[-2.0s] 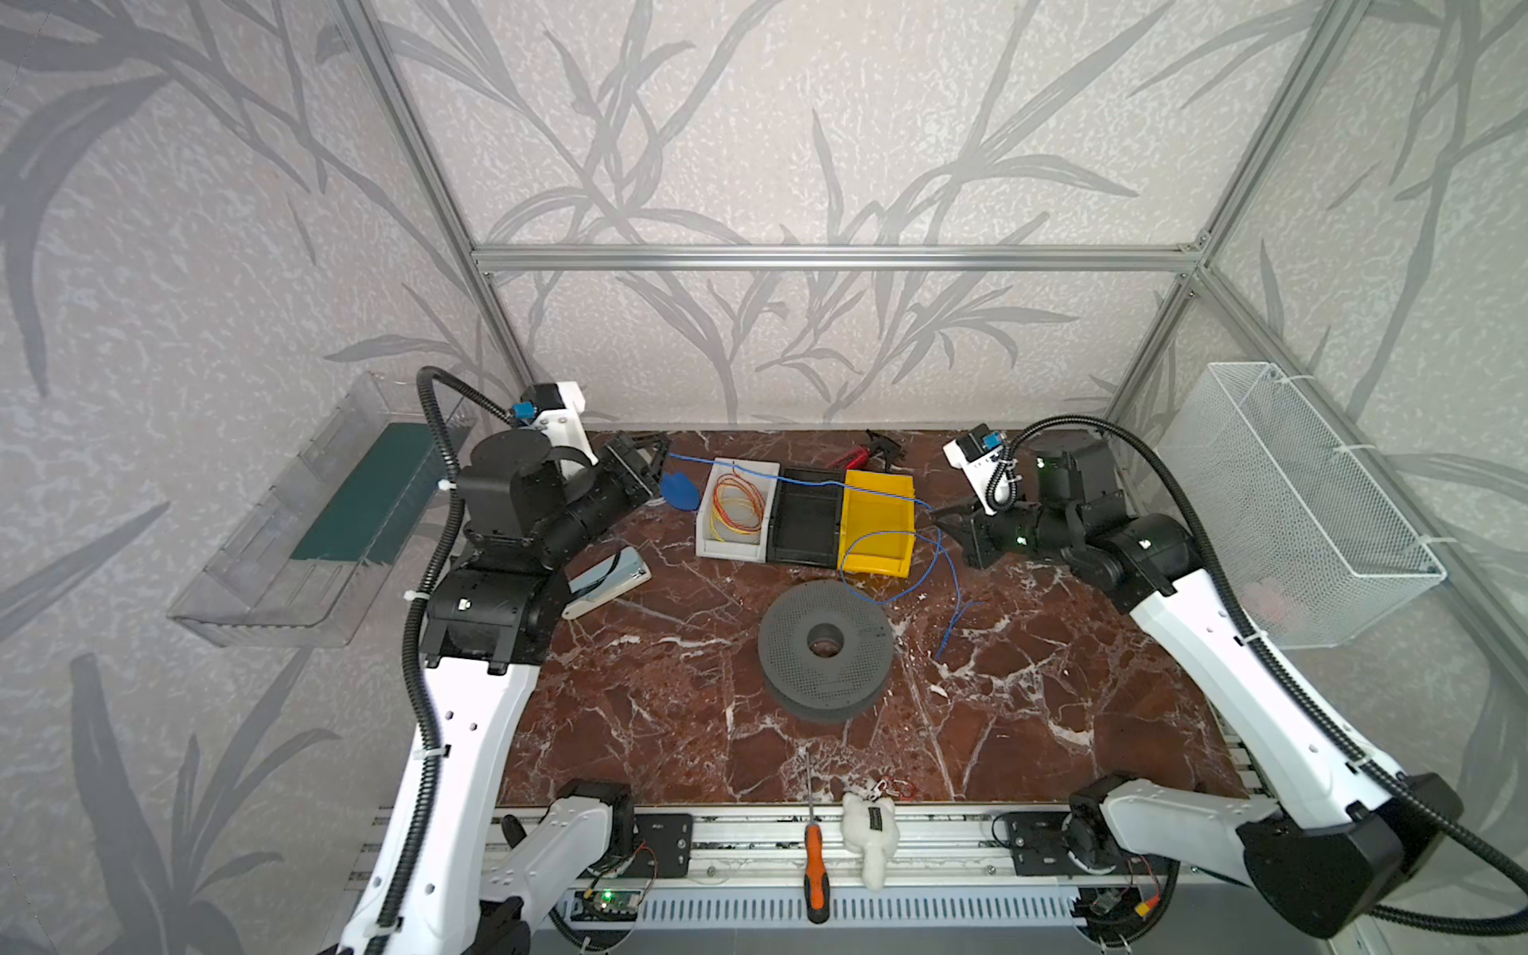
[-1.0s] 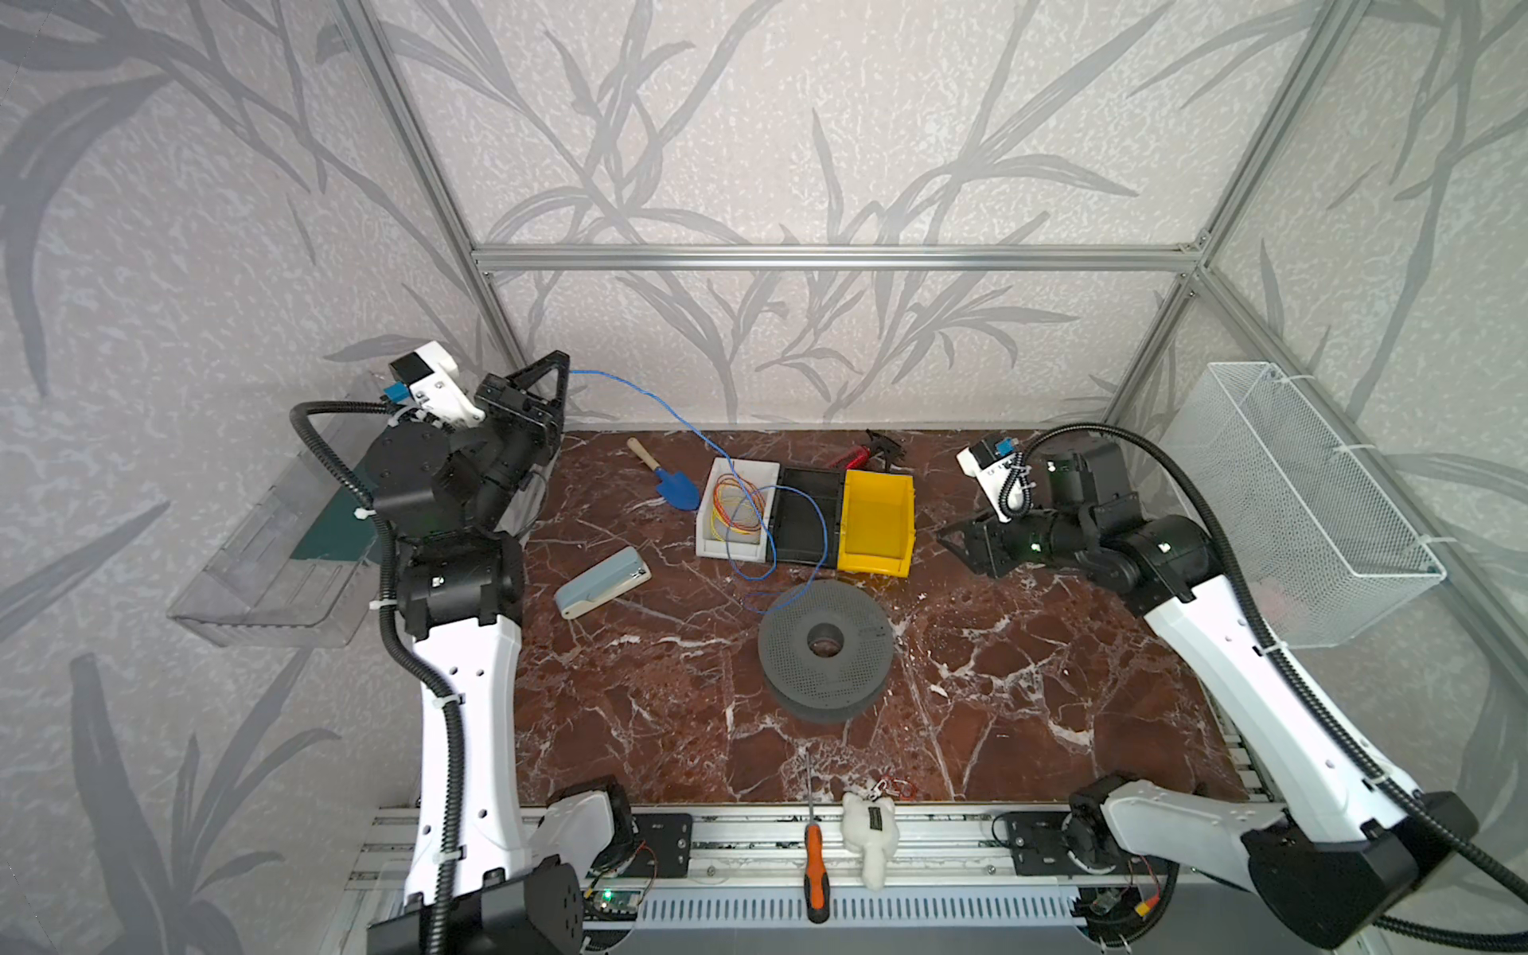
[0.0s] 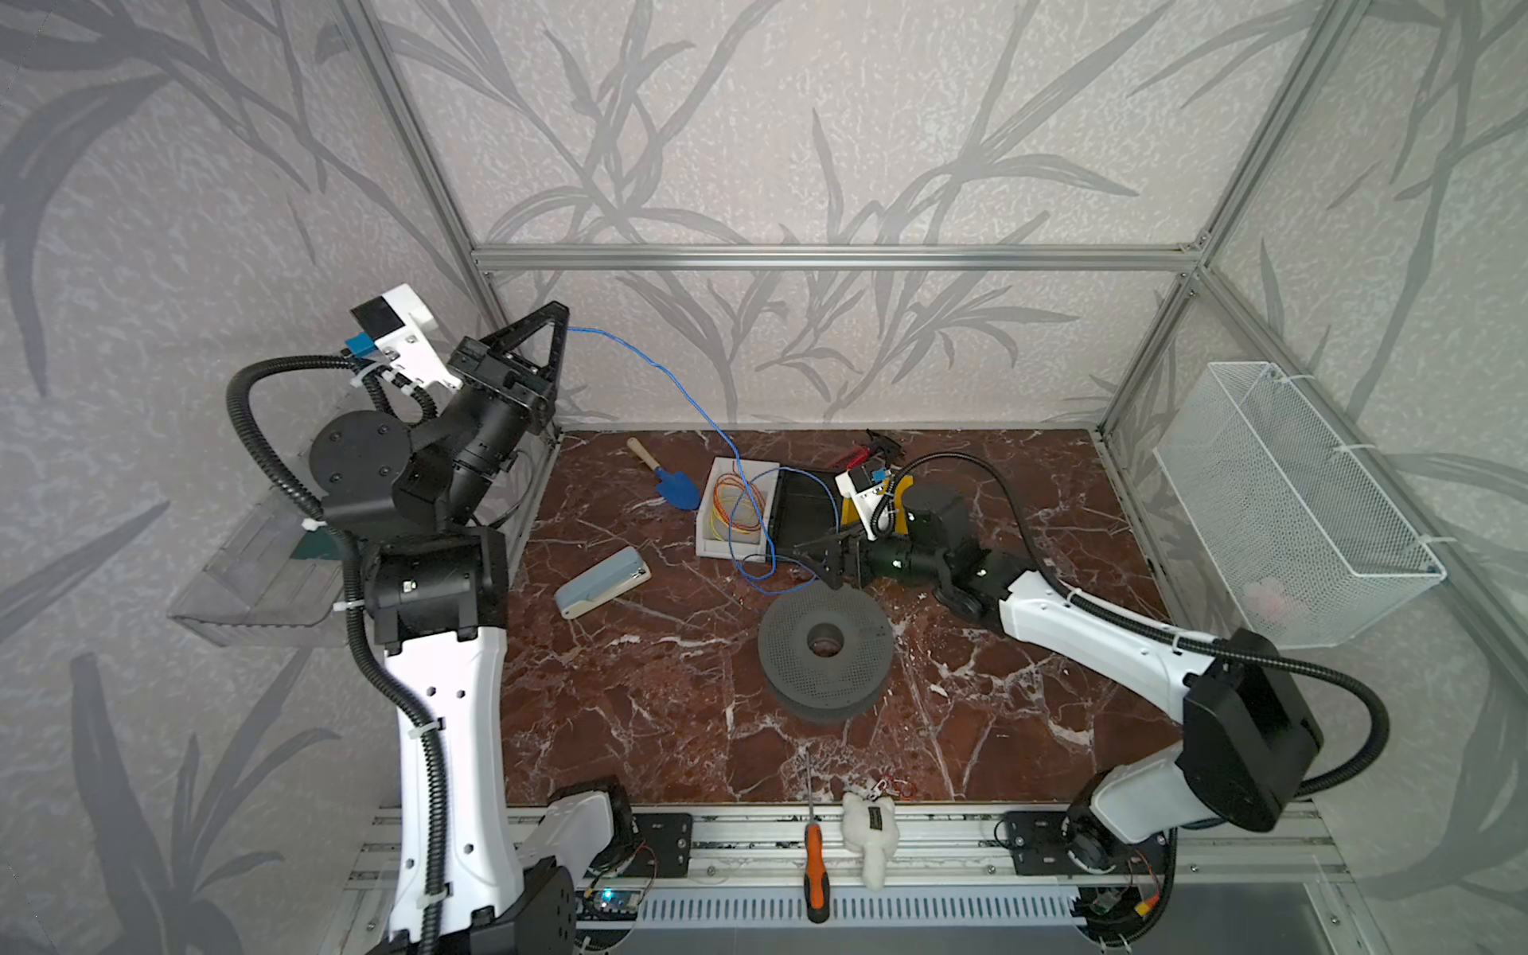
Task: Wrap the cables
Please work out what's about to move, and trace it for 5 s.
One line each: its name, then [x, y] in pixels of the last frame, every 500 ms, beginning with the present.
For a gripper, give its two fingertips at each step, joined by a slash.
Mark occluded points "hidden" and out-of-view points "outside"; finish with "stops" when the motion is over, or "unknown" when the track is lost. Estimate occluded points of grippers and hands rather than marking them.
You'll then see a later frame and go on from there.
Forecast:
blue cable: [745, 482] [735, 480] [826, 444] [812, 458] [812, 497] [867, 528] [899, 510] [907, 480] [933, 446] [916, 452] [888, 468]
robot's left gripper: [563, 309]/[563, 309] [562, 309]/[562, 308] [494, 304]/[494, 304] [481, 319]/[481, 319] [520, 360]/[520, 360] [608, 490]/[629, 459] [614, 531]/[646, 505] [696, 554]/[712, 536] [746, 506]/[770, 487] [881, 464]/[907, 452] [913, 461]/[923, 456]
robot's right gripper: [798, 550]/[827, 535] [806, 532]/[806, 532] [1008, 461]/[1008, 461] [1015, 553]/[1015, 553] [1009, 547]/[1009, 547] [994, 529]/[994, 529] [997, 523]/[997, 523] [993, 497]/[993, 497] [974, 482]/[974, 482] [913, 497]/[913, 497] [894, 521]/[895, 521]

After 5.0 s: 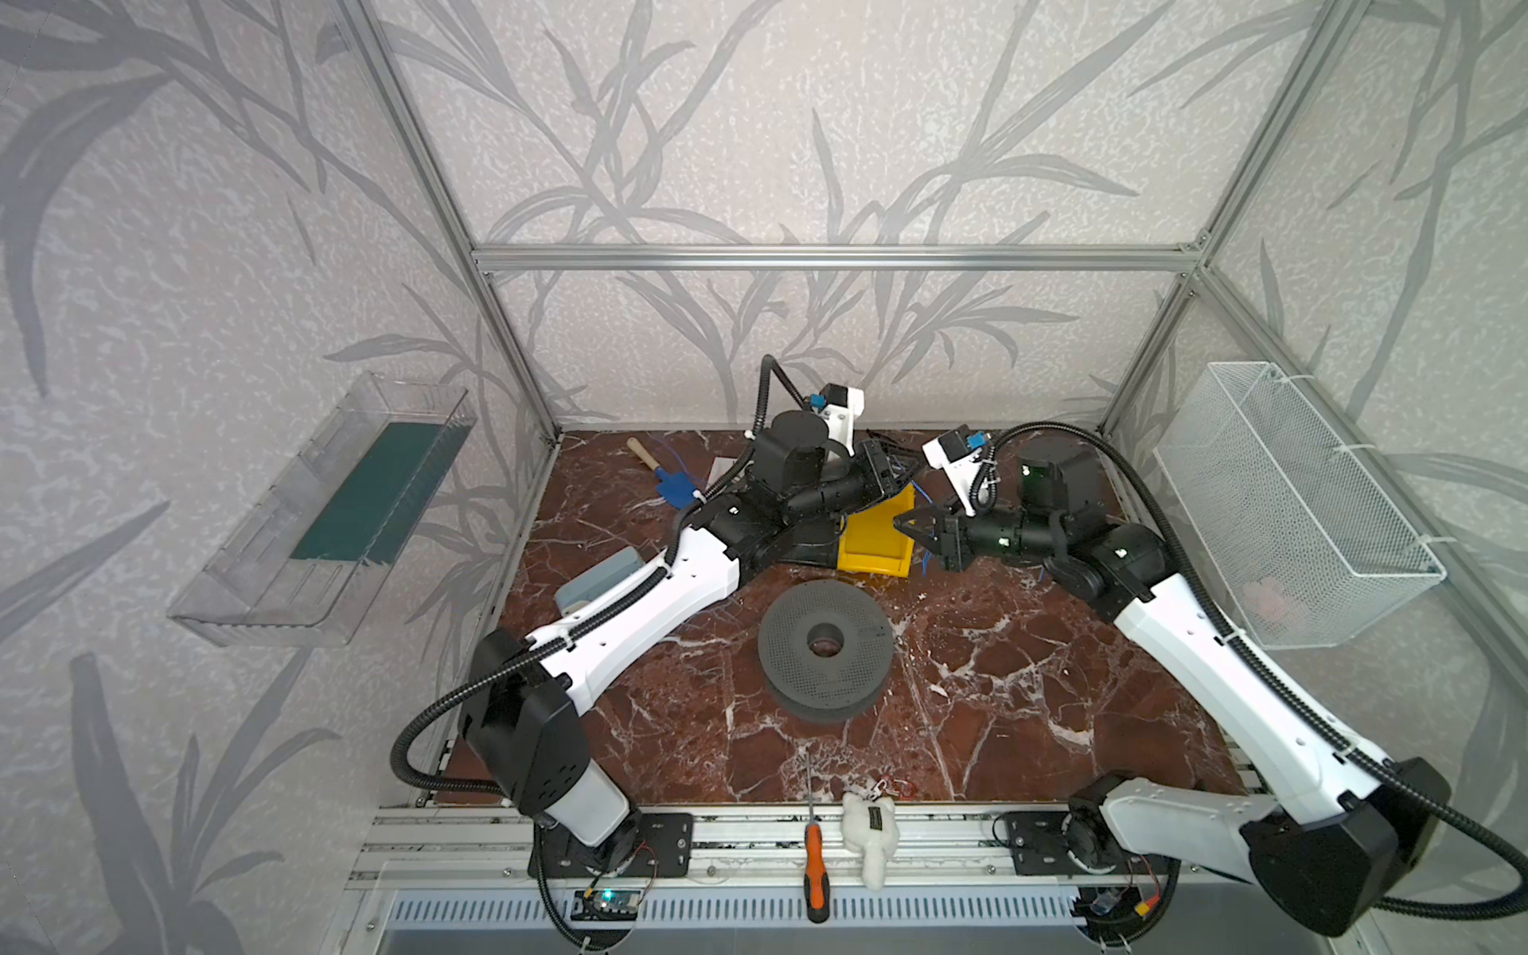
blue cable: [888, 468] [893, 483] [898, 495] [886, 493] [870, 471] [847, 475] [835, 466] [823, 430] [848, 401] [836, 411] [840, 420]
robot's left gripper: [913, 461]/[923, 456] [900, 446]/[900, 446] [891, 437]/[891, 437] [889, 443]/[889, 443] [885, 441]/[886, 441] [843, 434]/[843, 434] [840, 447]/[840, 447] [855, 458]/[855, 458] [895, 441]/[895, 441] [903, 469]/[903, 469] [908, 465]/[908, 465]
robot's right gripper: [894, 521]/[895, 521] [892, 543]/[913, 525] [1016, 500]/[1050, 492] [1007, 546]/[1039, 549] [1009, 536]/[1010, 536] [1076, 552]/[1076, 552] [1060, 535]/[1070, 541] [1041, 523]/[1083, 538] [990, 538]/[1025, 536] [916, 530]/[939, 506] [899, 522]/[917, 497]

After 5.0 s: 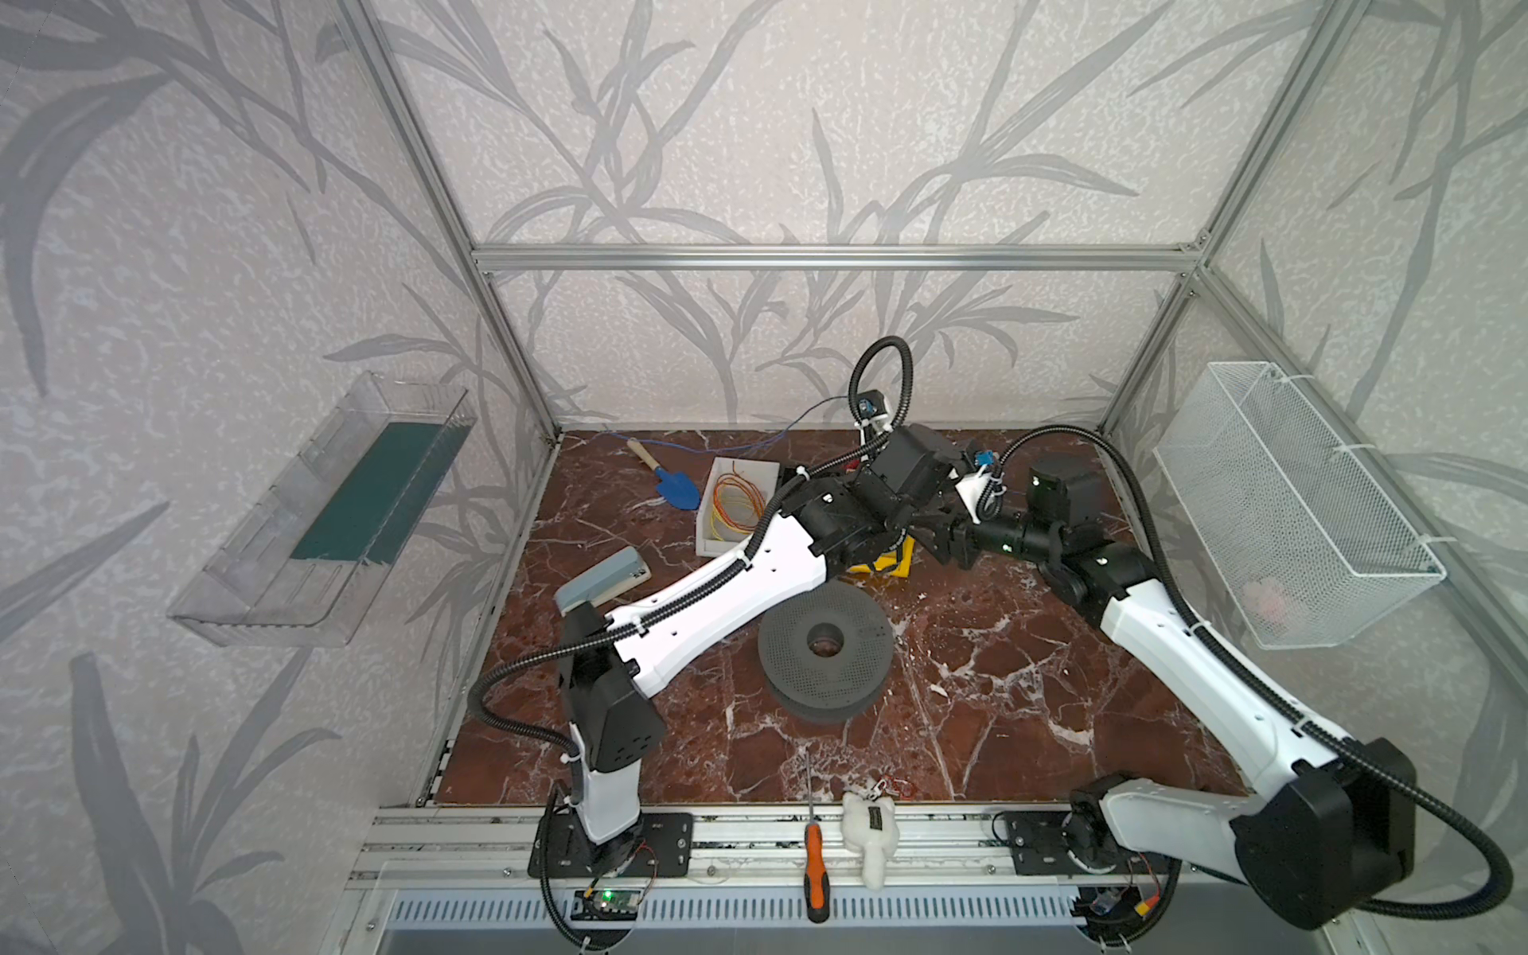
blue cable: [840, 420] [831, 417] [837, 425] [859, 473] [855, 471] [860, 450] [888, 440] [914, 477] stops
robot's left gripper: [908, 465]/[908, 465] [899, 466]/[899, 466] [887, 474]/[921, 468] [791, 477]/[841, 457] [754, 514]/[782, 485] [699, 570]/[732, 539] [688, 565]/[718, 534] [692, 526]/[718, 496] [696, 530]/[721, 499] [696, 521]/[718, 493] [705, 507]/[709, 501]
robot's right gripper: [899, 522]/[917, 497] [898, 497]/[898, 497] [909, 493]/[909, 492] [898, 513]/[898, 513] [902, 520]/[902, 520] [919, 507]/[919, 507] [927, 504]/[927, 504] [938, 520]/[939, 520] [937, 525]/[937, 525] [949, 537]/[949, 537] [953, 541]/[953, 541]

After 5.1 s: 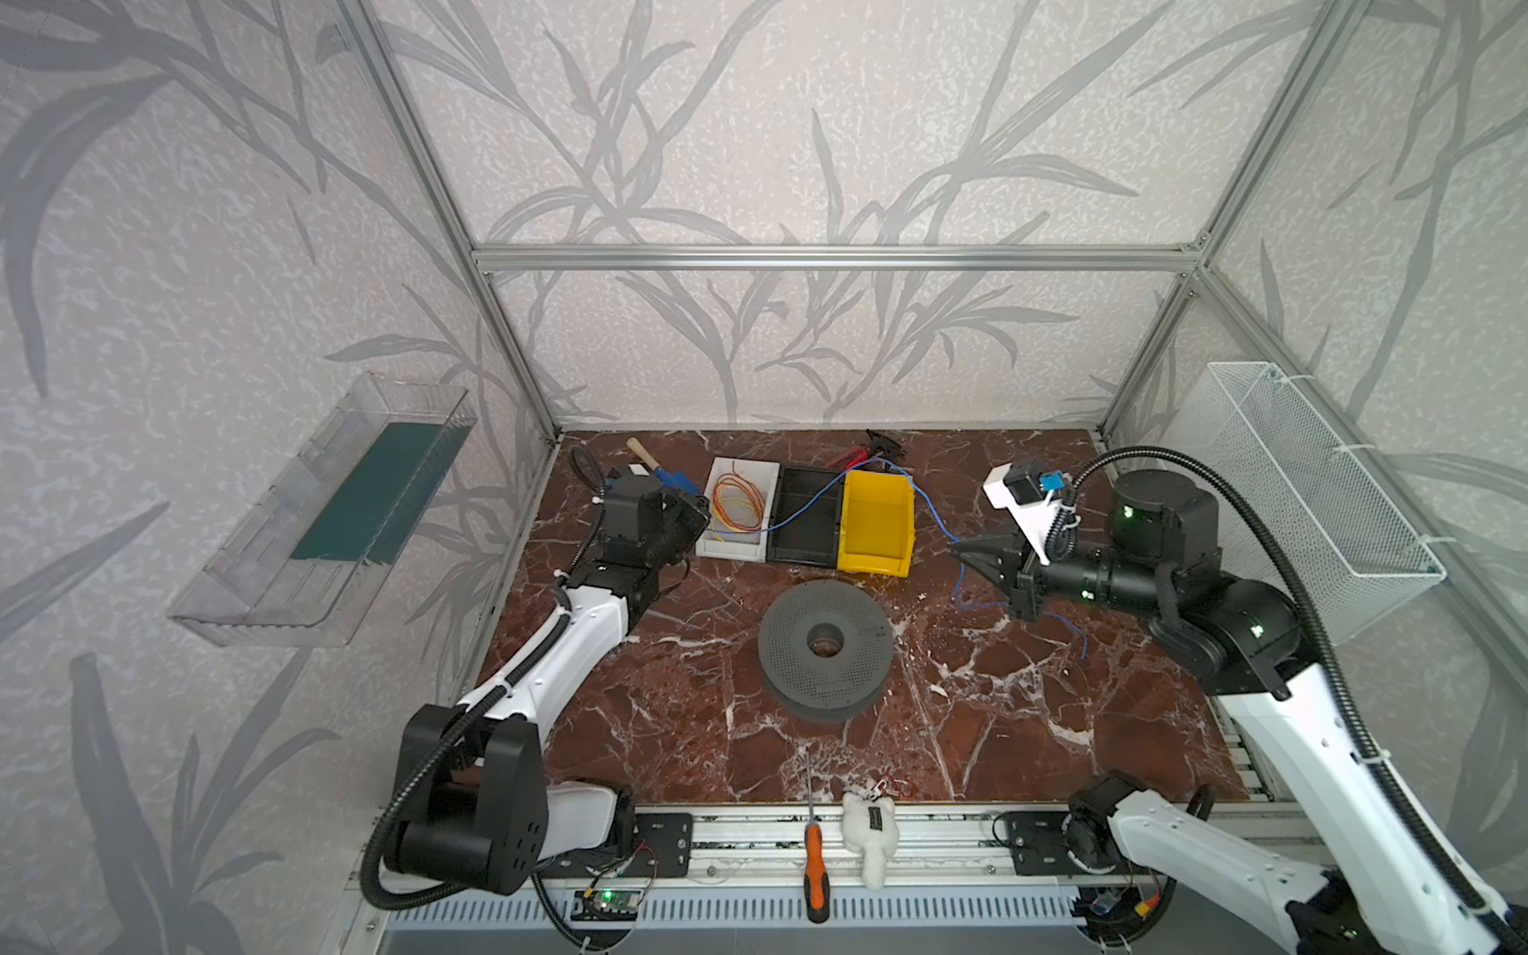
blue cable: [914, 485] [879, 461] [790, 415] [862, 517] [952, 587] [973, 591] [955, 612] [956, 617] [960, 621] [960, 623] [926, 618]
robot's left gripper: [703, 501]/[704, 498] [637, 427]/[637, 427] [624, 443]/[624, 443] [700, 502]/[700, 502] [770, 534]/[770, 534] [767, 516]/[767, 516] [767, 524]/[768, 523] [753, 542]/[753, 542] [755, 544]/[756, 544] [754, 549]/[754, 549] [700, 529]/[744, 512]
robot's right gripper: [951, 546]/[951, 546] [942, 540]/[942, 540] [893, 450]/[893, 450] [887, 553]/[907, 513] [938, 562]/[967, 514] [843, 582]/[857, 526] [767, 610]/[775, 572] [766, 605]/[767, 603] [766, 611]/[770, 591] [764, 610]/[765, 610] [783, 610]/[783, 610]

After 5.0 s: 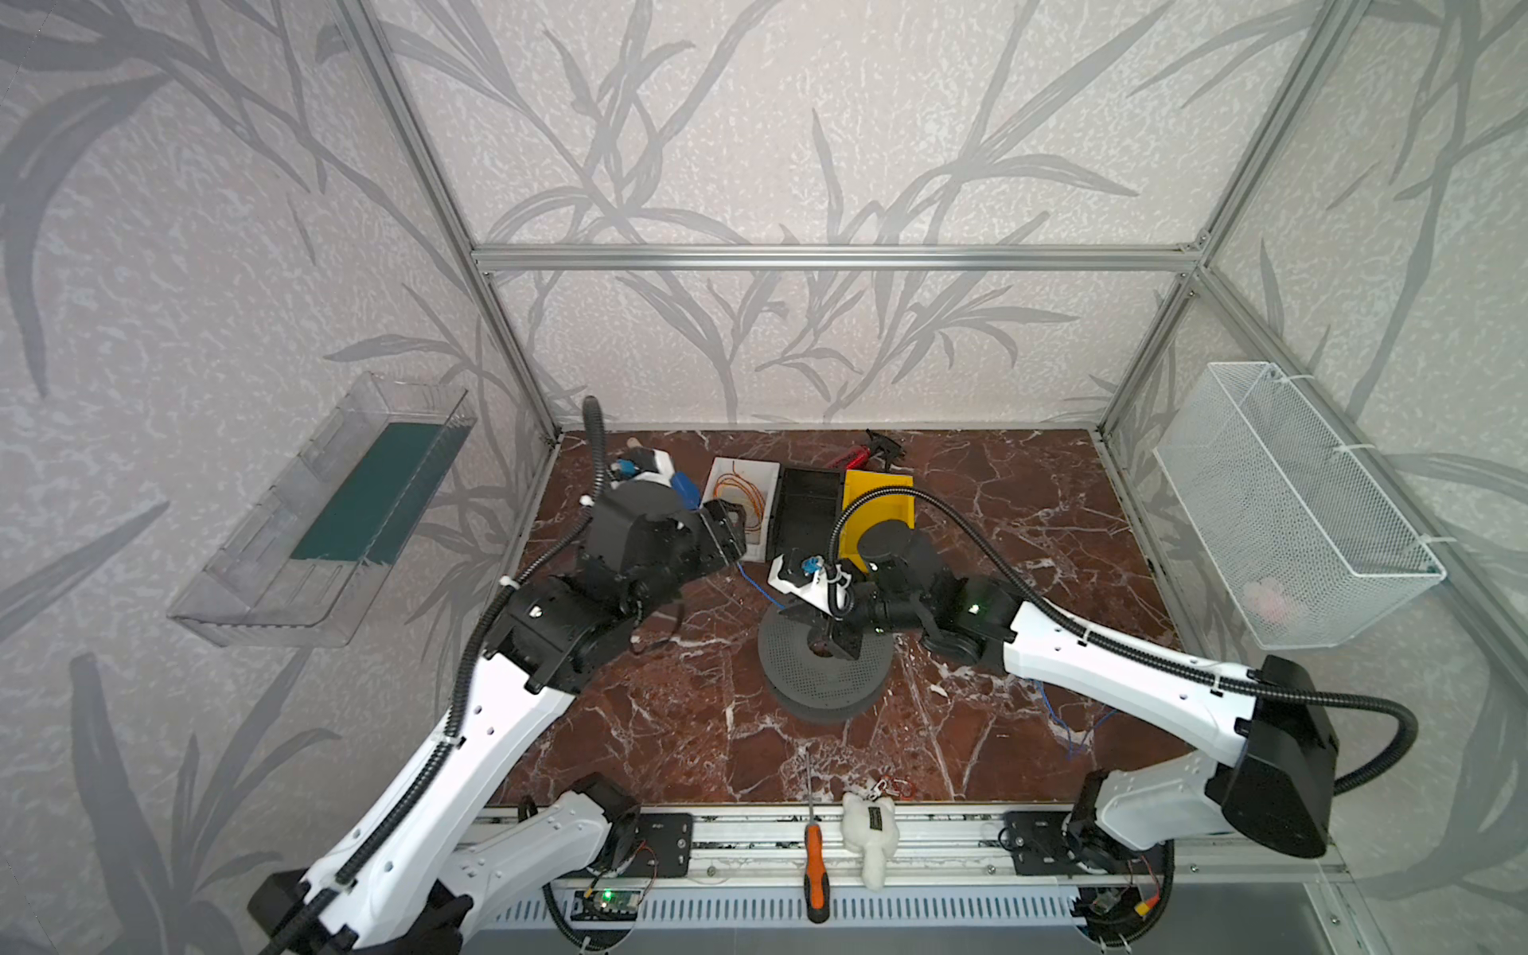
blue cable: [926, 618] [926, 612] [934, 612] [936, 608] [949, 611] [967, 622] [957, 649] [940, 672] [931, 702] [921, 701] [925, 691]
grey cable spool: [826, 649] [826, 649] [826, 649] [815, 640] [788, 617] [766, 604] [772, 608] stops
robot's left gripper: [701, 529]/[744, 512] [692, 570]/[719, 553] [746, 648]/[767, 632] [769, 652]/[782, 642] [785, 624]/[786, 623] [770, 571]/[770, 571] [801, 583]/[802, 583] [772, 577]/[809, 566] [694, 556]/[733, 539] [726, 570]/[765, 555] [742, 582]/[778, 570]
robot's right gripper: [783, 610]/[783, 610] [841, 590]/[842, 590] [831, 586]/[831, 586] [817, 582]/[818, 582] [824, 575]/[824, 574] [871, 590]/[871, 590] [882, 596]/[882, 596] [866, 628]/[866, 628] [838, 690]/[838, 690] stops

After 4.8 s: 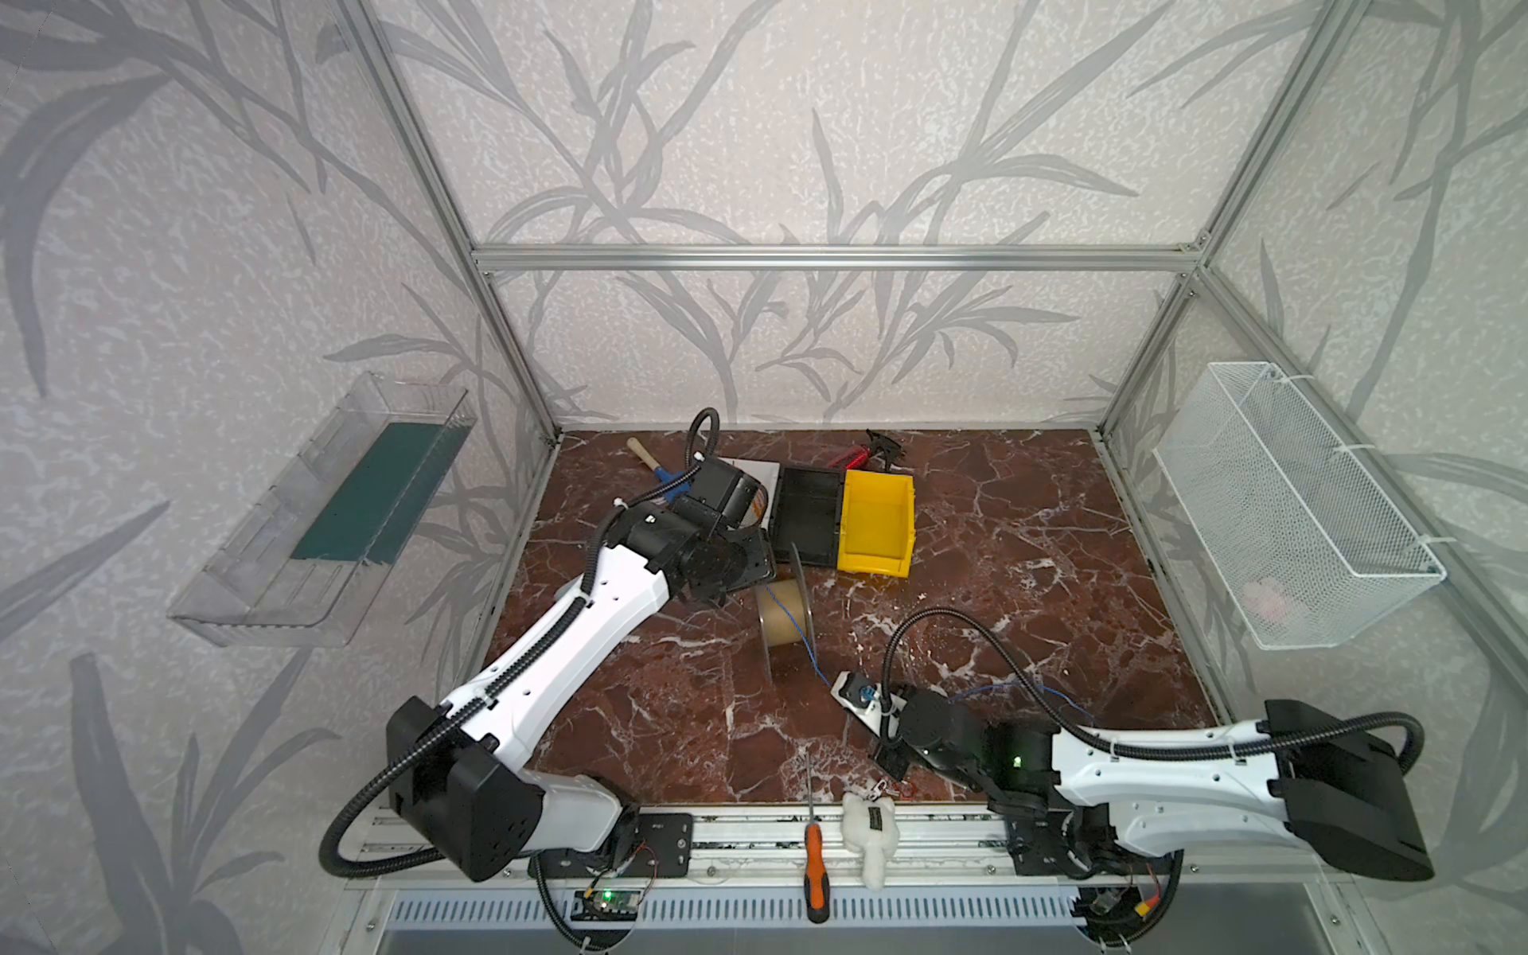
blue cable: [924, 692] [926, 690] [931, 688] [943, 688] [936, 679] [949, 660] [972, 665] [988, 678] [987, 675] [988, 675] [966, 562]
grey cable spool: [783, 611] [783, 611] [783, 611] [783, 611] [771, 587] [755, 530] [746, 501] [739, 490] [743, 489] [745, 492] [749, 538]
robot's left gripper: [737, 577]/[775, 565] [748, 588]/[777, 579] [754, 586]/[769, 582] [759, 586]/[760, 586] [743, 551]/[744, 551] [715, 505]/[716, 505] [717, 485]/[718, 484] [703, 469]/[704, 469] [708, 468]/[709, 468] [706, 469]/[707, 469] [707, 528]/[708, 528]
robot's right gripper: [848, 706]/[848, 706] [846, 699]/[846, 699] [848, 699]/[848, 698] [845, 699]/[845, 699] [822, 737]/[837, 692] [853, 697]/[867, 661] [873, 629]/[894, 581] [898, 652]/[925, 610] [883, 629]/[911, 593] [896, 615]/[897, 614] [898, 498]/[898, 498]

